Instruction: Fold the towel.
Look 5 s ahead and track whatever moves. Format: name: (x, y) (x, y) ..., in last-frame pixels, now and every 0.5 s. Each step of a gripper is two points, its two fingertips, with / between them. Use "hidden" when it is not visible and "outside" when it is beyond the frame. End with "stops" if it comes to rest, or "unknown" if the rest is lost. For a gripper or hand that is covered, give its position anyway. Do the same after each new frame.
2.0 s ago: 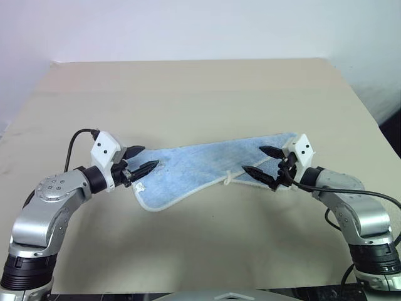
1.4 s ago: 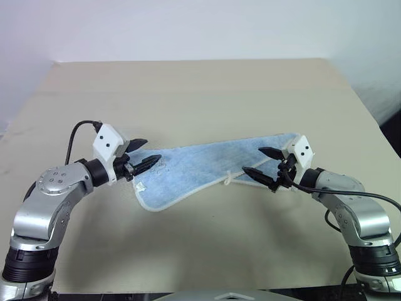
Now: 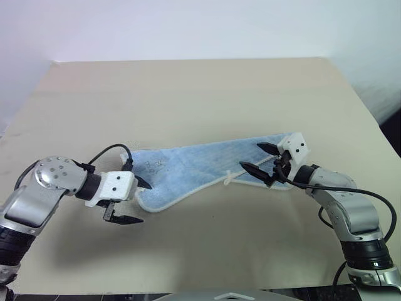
light blue towel: (207, 167) (207, 167) (207, 167) (209, 164) (208, 165) (208, 158) (208, 139) (216, 87) (217, 147) (207, 138) (210, 137)
left gripper: (152, 188)/(143, 221) (159, 204)/(152, 222) (156, 206)/(155, 209) (151, 193)/(151, 196) (154, 195)/(154, 199) (147, 168)/(147, 170) (130, 94)/(131, 96) (111, 58)/(113, 60) (124, 138)/(125, 141) (116, 126)/(118, 128) (126, 123)/(130, 127)
right gripper: (256, 144)/(239, 162) (256, 145)/(239, 163) (259, 140)/(241, 159) (293, 130)/(279, 156) (293, 122)/(288, 141) (291, 123)/(292, 128) (303, 107)/(302, 111) (333, 58)/(333, 61) (308, 155)/(307, 159) (297, 124)/(296, 128) (294, 119)/(290, 124)

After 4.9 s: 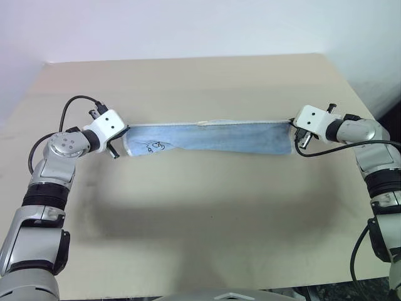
light blue towel: (210, 137) (210, 137) (209, 137) (208, 137) (209, 137) (212, 138) (224, 139) (217, 140) (205, 140) stops
left gripper: (128, 126)/(130, 128) (118, 110)/(132, 123) (125, 105)/(145, 127) (147, 114)/(163, 138) (153, 119)/(169, 143) (154, 123)/(170, 146) (156, 121)/(171, 146) (158, 122)/(174, 146) (160, 123)/(176, 147) (148, 126)/(167, 141) (146, 139)/(166, 140)
right gripper: (290, 120)/(289, 123) (310, 116)/(294, 127) (310, 132)/(289, 136) (290, 160)/(277, 147) (279, 153)/(271, 135) (287, 146)/(284, 138) (311, 135)/(308, 129) (274, 140)/(270, 133) (222, 150)/(217, 141) (232, 134)/(226, 134) (233, 128)/(231, 131)

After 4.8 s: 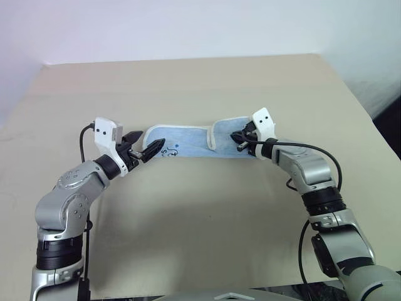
light blue towel: (205, 140) (207, 141) (210, 142) (212, 141) (190, 134) (172, 128) (174, 130) (177, 133) (176, 134) (174, 134) (171, 135)
left gripper: (143, 132)/(165, 139) (151, 150)/(166, 141) (159, 161)/(167, 140) (162, 144)/(166, 130) (141, 122)/(142, 117) (149, 101)/(148, 95) (148, 106)/(155, 104) (146, 111)/(161, 114) (153, 120)/(161, 124) (162, 131)/(164, 132) (130, 118)/(133, 119)
right gripper: (232, 133)/(230, 135) (235, 121)/(232, 123) (236, 113)/(234, 116) (236, 124)/(234, 127) (243, 131)/(241, 133) (246, 131)/(245, 133) (235, 123)/(233, 126) (223, 116)/(222, 118) (205, 121)/(203, 123) (199, 135)/(197, 137) (203, 140)/(200, 135)

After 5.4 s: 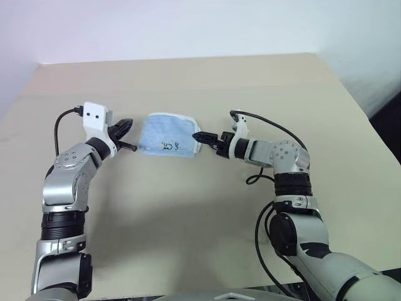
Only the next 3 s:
light blue towel: (169, 135) (164, 135) (165, 131) (244, 118) (310, 129) (310, 133) (309, 135)
left gripper: (130, 119)/(133, 120) (133, 120)/(136, 122) (135, 122)/(138, 123) (149, 121)/(151, 123) (165, 123)/(167, 125) (169, 127)/(172, 129) (168, 134)/(170, 135)
right gripper: (197, 140)/(192, 135) (177, 147)/(165, 138) (181, 136)/(178, 132) (258, 126)/(255, 121) (320, 147)/(318, 137) (304, 147)/(296, 138) (261, 135)/(241, 146)

